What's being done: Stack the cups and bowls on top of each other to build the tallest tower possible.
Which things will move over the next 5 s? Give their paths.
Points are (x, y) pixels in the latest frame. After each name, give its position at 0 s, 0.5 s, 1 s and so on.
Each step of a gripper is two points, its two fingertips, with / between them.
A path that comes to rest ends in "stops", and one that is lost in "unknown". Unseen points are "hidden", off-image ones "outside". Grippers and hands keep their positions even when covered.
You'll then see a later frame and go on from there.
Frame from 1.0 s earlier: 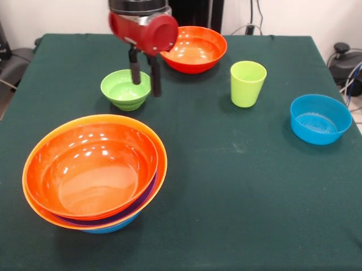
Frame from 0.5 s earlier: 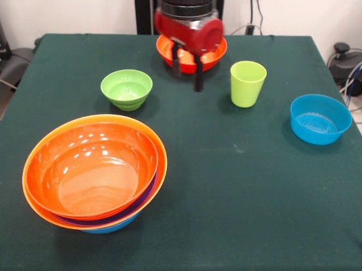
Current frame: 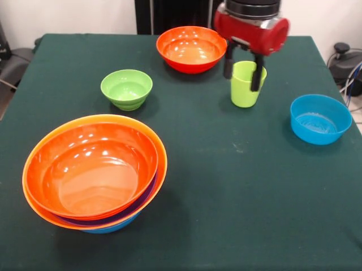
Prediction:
gripper: (254, 89)/(234, 80) (265, 115)/(244, 105) (278, 146)/(257, 135) (292, 145)/(270, 134) (293, 140)/(270, 130) (295, 121)/(271, 111) (315, 102)/(290, 94) (310, 100)/(285, 92) (300, 109)/(276, 102) (309, 118)/(287, 112) (314, 120)/(292, 115)

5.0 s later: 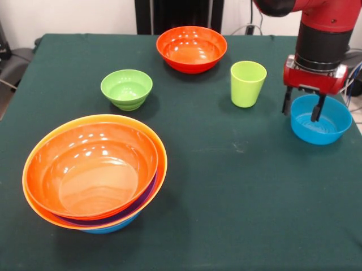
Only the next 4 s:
blue plastic bowl: (321, 119) (321, 119) (321, 119) (321, 120) (324, 126) (325, 127) (324, 126) (289, 120) (223, 121)
gripper: (314, 120)/(292, 115) (305, 122)/(284, 116) (304, 123)/(283, 117) (294, 128)/(287, 126) (295, 128)/(294, 128) (296, 128)/(296, 128) (292, 123)/(292, 123) (257, 109)/(257, 109) (188, 109)/(188, 109)

